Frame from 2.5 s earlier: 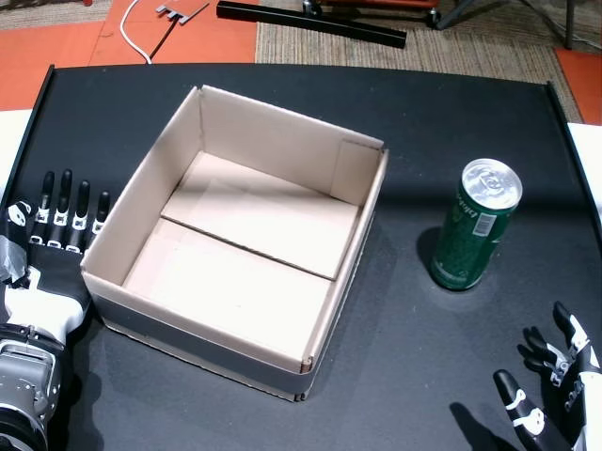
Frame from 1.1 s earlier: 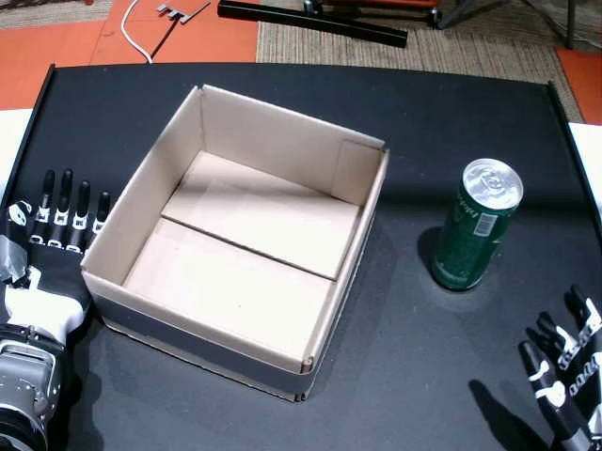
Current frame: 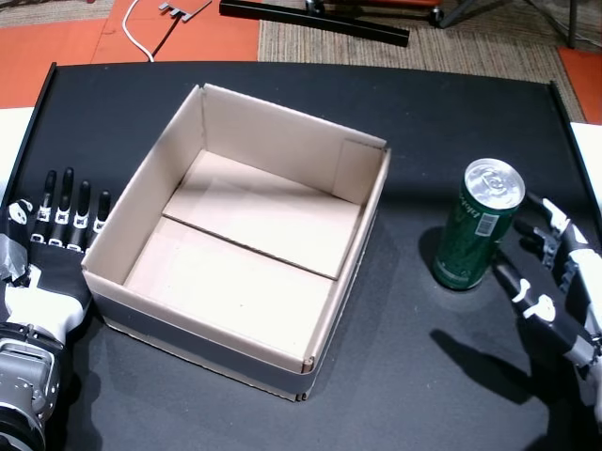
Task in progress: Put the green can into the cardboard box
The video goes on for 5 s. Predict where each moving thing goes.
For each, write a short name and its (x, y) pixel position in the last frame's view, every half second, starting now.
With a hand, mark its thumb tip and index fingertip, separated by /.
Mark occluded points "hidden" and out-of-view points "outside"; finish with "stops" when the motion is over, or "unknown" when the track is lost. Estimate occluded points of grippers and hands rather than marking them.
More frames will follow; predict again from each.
green soda can: (478, 225) (478, 225) (477, 224) (477, 223) (476, 222) (476, 220) (474, 216) (468, 213) (471, 223) (481, 230) (486, 217)
left robot hand: (26, 203)/(52, 173) (26, 202)/(51, 172) (23, 201)/(45, 170) (22, 201)/(44, 170) (22, 200)/(44, 171) (22, 200)/(43, 171) (19, 202)/(42, 171) (18, 201)/(40, 170) stops
right robot hand: (495, 254)/(529, 195) (474, 241)/(522, 170) (464, 193)/(486, 140) (451, 188)/(477, 141) (439, 183)/(467, 142) (430, 178)/(461, 141) (427, 174)/(459, 141) (421, 175)/(453, 145) (420, 189)/(447, 177) (447, 166)/(470, 173) (444, 153)/(471, 155)

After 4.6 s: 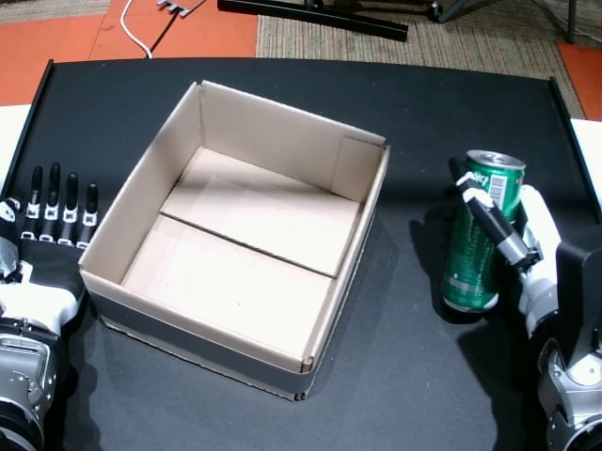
green soda can: (483, 231) (486, 213) (451, 132) (416, 51) (350, 5) (253, 43) (210, 111) (230, 171) (228, 191) (240, 230) (242, 247)
left robot hand: (15, 200)/(38, 169) (16, 198)/(39, 167) (19, 196)/(42, 166) (22, 194)/(45, 165) (24, 192)/(47, 163) (25, 193)/(47, 163) (27, 191)/(49, 163) (27, 191)/(50, 161) (31, 192)/(53, 163) stops
right robot hand: (452, 162)/(474, 173) (442, 150)/(470, 150) outside outside outside (151, 49)/(197, 11) (124, 145)/(164, 56) (157, 210)/(173, 126) (148, 231)/(167, 146) (171, 271)/(185, 186) (183, 273)/(190, 191)

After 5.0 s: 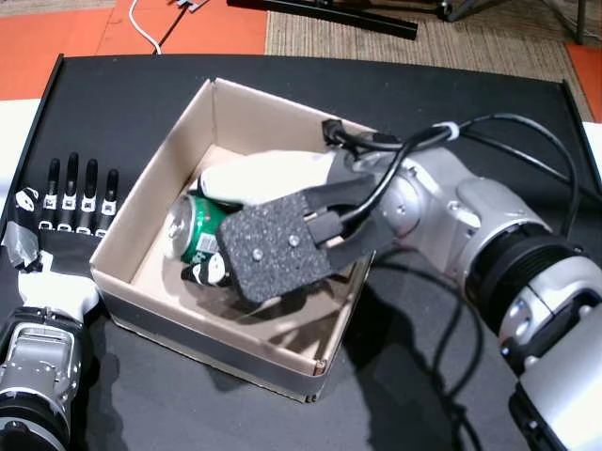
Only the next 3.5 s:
green soda can: (242, 247) (234, 273) (235, 299) (235, 301) (235, 301) (233, 301) (230, 302) (228, 303)
right robot hand: (183, 273)/(190, 191) (164, 263)/(161, 180) (152, 228)/(152, 117) (168, 115)/(202, 31) (292, 23)/(356, 0) (388, 76)/(458, 60) (426, 202)/(501, 160) (464, 329)/(544, 260)

